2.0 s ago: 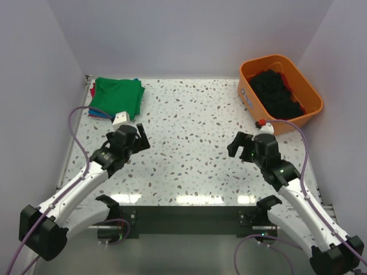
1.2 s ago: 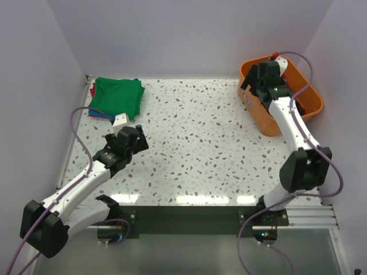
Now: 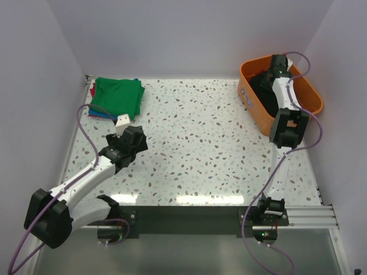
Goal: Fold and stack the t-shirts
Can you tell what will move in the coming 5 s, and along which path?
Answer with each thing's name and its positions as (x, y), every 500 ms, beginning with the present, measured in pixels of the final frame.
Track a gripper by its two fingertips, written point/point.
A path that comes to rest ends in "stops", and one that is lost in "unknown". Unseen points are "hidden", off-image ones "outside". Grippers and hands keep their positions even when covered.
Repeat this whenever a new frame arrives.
black t-shirt: (275, 95) (277, 86) (274, 74) (225, 98) (175, 135) (181, 137) (188, 149) (188, 149) (188, 143) (193, 110) (180, 119)
robot's left gripper: (120, 147)/(140, 142) (120, 147)/(140, 141) (122, 146)/(141, 140) (122, 145)/(142, 137) (120, 148)/(139, 140) (119, 150)/(138, 141) (132, 161)/(150, 155) (147, 154)/(155, 152) (149, 138)/(150, 138) (110, 83)/(110, 83) (43, 73)/(44, 73)
robot's right gripper: (266, 87)/(266, 87) (286, 51)/(286, 51) (277, 12)/(277, 12) (199, 13)/(199, 13) (133, 65)/(133, 65) (216, 93)/(216, 93) (245, 136)/(245, 136) (243, 139)/(243, 139) (244, 134)/(244, 134) (281, 78)/(281, 78) (339, 74)/(339, 74)

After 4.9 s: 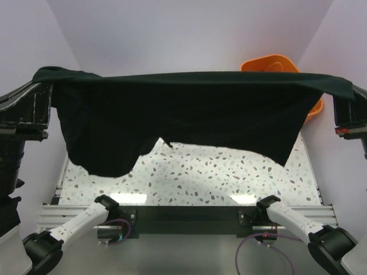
black t-shirt: (181, 115) (178, 147) (174, 162) (173, 165) (175, 165) (182, 164) (184, 156) (181, 148) stops
robot's left gripper: (46, 72)/(47, 72) (110, 62)/(121, 61) (120, 99)/(140, 96) (130, 125)/(148, 121) (133, 129)/(151, 125) (147, 119)/(164, 117) (157, 99)/(173, 99) (155, 88)/(171, 86) (158, 83)/(174, 81) (144, 152)/(163, 149) (136, 204)/(154, 203)
robot's right gripper: (336, 73)/(336, 73) (271, 79)/(271, 79) (233, 105)/(254, 107) (208, 121)/(226, 121) (213, 138)/(231, 139) (228, 141)/(246, 145) (229, 141)/(247, 146) (227, 132)/(245, 136) (229, 120)/(247, 124) (234, 136)/(253, 141) (235, 137)/(254, 143)

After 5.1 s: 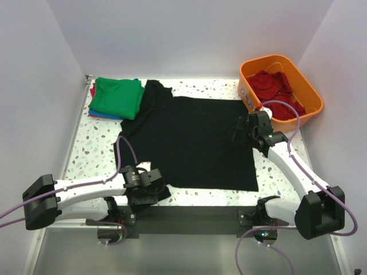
black t-shirt: (181, 146) (181, 146) (181, 146) (181, 146) (181, 144) (182, 141) (183, 133) (183, 129) (183, 128) (184, 129) (186, 139)
robot's left gripper: (138, 204)/(153, 203) (143, 202)/(146, 202) (147, 198)/(147, 198) (148, 194)/(148, 194) (147, 189)/(147, 189) (148, 177)/(148, 177) (148, 153)/(148, 153) (149, 135)/(149, 135) (136, 127)/(156, 126) (137, 148)/(156, 146) (139, 164)/(157, 158)
robot's right gripper: (236, 137)/(255, 143) (238, 141)/(257, 147) (242, 162)/(260, 173) (239, 181)/(254, 194) (243, 181)/(245, 183) (246, 175)/(246, 175) (245, 159)/(245, 159) (243, 143)/(243, 143) (232, 130)/(249, 138) (218, 144)/(235, 147) (222, 156)/(240, 161)

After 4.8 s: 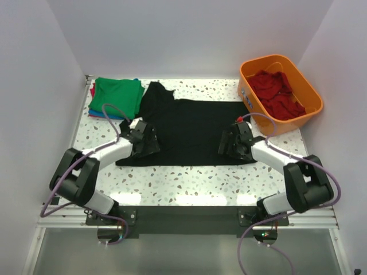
black t-shirt: (185, 132) (188, 153) (185, 158) (185, 159) (185, 159) (185, 160) (185, 160) (185, 160) (187, 163) (189, 168) (188, 171)
robot's left gripper: (138, 157)/(156, 152) (141, 184)/(159, 176) (144, 152)/(164, 144) (150, 105)/(166, 101) (150, 110)/(159, 109) (154, 111)/(154, 111) (151, 116)/(151, 116) (150, 115)/(150, 115) (147, 132)/(147, 132) (143, 150)/(143, 150) (140, 170)/(146, 168)
robot's right gripper: (220, 152)/(238, 156) (230, 172)/(248, 179) (229, 147)/(248, 153) (224, 125)/(243, 130) (224, 117)/(242, 122) (226, 114)/(241, 121) (230, 119)/(239, 123) (235, 122)/(235, 122) (238, 125)/(238, 125) (242, 131)/(242, 131) (244, 143)/(246, 143)

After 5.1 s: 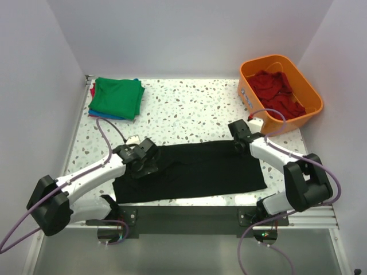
robot's left gripper: (134, 177)/(152, 170) (143, 159)/(163, 153) (154, 169)/(173, 166) (162, 182)/(181, 184) (160, 159)/(180, 159) (163, 169)/(183, 170) (162, 167)/(182, 167) (155, 163)/(175, 162) (158, 167)/(178, 166) (172, 179)/(191, 182) (169, 171)/(189, 174)
robot's right gripper: (244, 147)/(250, 150) (228, 140)/(247, 145) (219, 144)/(237, 148) (220, 143)/(237, 147) (220, 144)/(238, 148) stops

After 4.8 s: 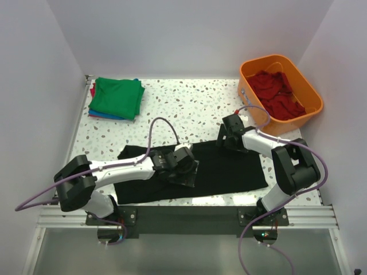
black t-shirt: (189, 171) (191, 169) (196, 159) (194, 142) (185, 142) (185, 142) (185, 142) (185, 142) (184, 138) (182, 126) (182, 119)
robot's left gripper: (174, 179)/(194, 183) (145, 167)/(164, 162) (153, 150)/(170, 144) (180, 98)/(194, 94) (181, 97)/(194, 92) (176, 92)/(191, 89) (157, 177)/(175, 176) (165, 195)/(172, 194) (168, 192)/(168, 192) (169, 156)/(169, 156) (164, 131)/(164, 131)
robot's right gripper: (221, 144)/(239, 149) (222, 143)/(240, 146) (218, 145)/(236, 148) (201, 167)/(218, 169) (194, 182)/(211, 181) (204, 179)/(223, 176) (217, 193)/(228, 192) (214, 193)/(219, 193) (214, 190)/(214, 190) (203, 145)/(203, 145) (198, 120)/(198, 120)

